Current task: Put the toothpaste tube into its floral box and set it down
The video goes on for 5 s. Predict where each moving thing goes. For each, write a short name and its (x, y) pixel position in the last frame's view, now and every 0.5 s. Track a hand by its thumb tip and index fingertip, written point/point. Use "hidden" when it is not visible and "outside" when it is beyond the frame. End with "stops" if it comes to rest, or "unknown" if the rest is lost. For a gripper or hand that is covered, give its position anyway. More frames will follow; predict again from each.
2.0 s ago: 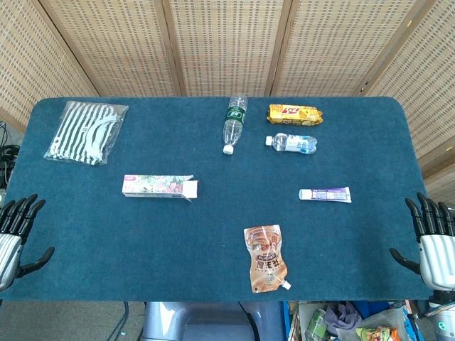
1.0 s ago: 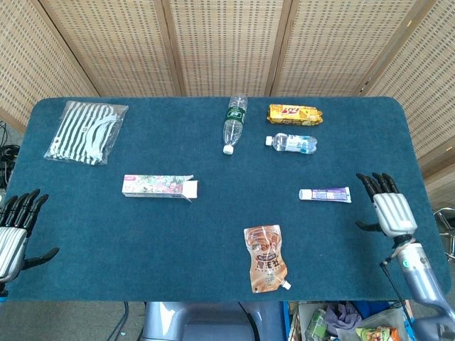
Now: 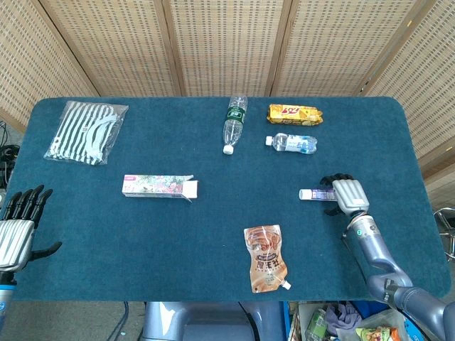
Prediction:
purple toothpaste tube: (325, 195) (325, 195) (325, 196) (324, 197) (327, 200) (337, 200) (342, 199) (345, 198) (349, 195) (349, 189) (342, 186)
floral toothpaste box: (160, 186) (160, 186) (160, 186) (160, 186) (160, 186) (160, 186) (159, 189) (165, 188) (191, 180) (226, 174) (251, 179)
left robot hand: (62, 243)/(52, 190) (62, 242)/(53, 189) (63, 240)/(54, 188) (71, 233)/(65, 180) (105, 207)/(116, 157) (136, 202)/(155, 159) (151, 202)/(168, 168) (160, 202)/(174, 172) (180, 193)/(198, 165) (209, 183)/(234, 159) (233, 186)/(261, 164)
right robot hand: (325, 211)/(321, 183) (325, 206)/(324, 185) (326, 202)/(325, 187) (326, 203)/(324, 188) (329, 206)/(327, 192) (338, 205)/(336, 191) (343, 205)/(341, 191) (346, 205)/(345, 190) (350, 202)/(349, 187) (350, 197)/(350, 182) (344, 194)/(343, 178)

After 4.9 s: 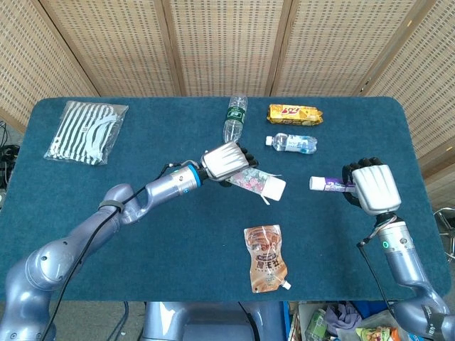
purple toothpaste tube: (343, 185) (337, 187) (332, 188) (336, 186) (329, 183) (321, 181) (319, 179) (321, 177) (327, 172) hidden hidden
floral toothpaste box: (248, 178) (264, 181) (272, 178) (269, 173) (272, 174) (278, 176) (280, 178) (285, 180) (289, 180) (290, 180) (289, 170)
left robot hand: (230, 185)/(257, 164) (247, 188)/(276, 166) (256, 186)/(283, 162) (252, 182)/(278, 157) (255, 183)/(281, 157) (262, 186)/(287, 159) (273, 193)/(292, 161) (279, 196)/(293, 163) (285, 197)/(294, 162) (289, 197)/(293, 161) (285, 188)/(286, 151)
right robot hand: (345, 193)/(345, 178) (338, 195)/(337, 179) (333, 195)/(332, 180) (337, 194)/(336, 179) (330, 191)/(329, 175) (320, 190)/(317, 173) (315, 190)/(309, 168) (314, 189)/(307, 167) (312, 185)/(306, 165) (310, 178)/(301, 146) (340, 175)/(334, 133)

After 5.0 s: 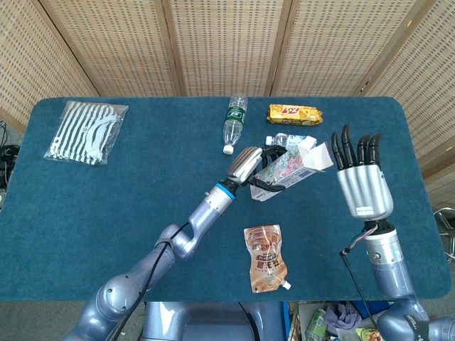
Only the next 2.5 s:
floral toothpaste box: (289, 170) (247, 171) (216, 184) (200, 194) stops
left robot hand: (285, 188)/(286, 151) (238, 185)/(250, 154) (208, 197)/(223, 168) (191, 205)/(208, 178) (193, 197)/(215, 156) (137, 198)/(144, 148)
right robot hand: (340, 175)/(334, 133) (384, 163)/(373, 124) (388, 186)/(384, 140) (391, 196)/(390, 148) (392, 198)/(393, 148) (390, 218)/(394, 169)

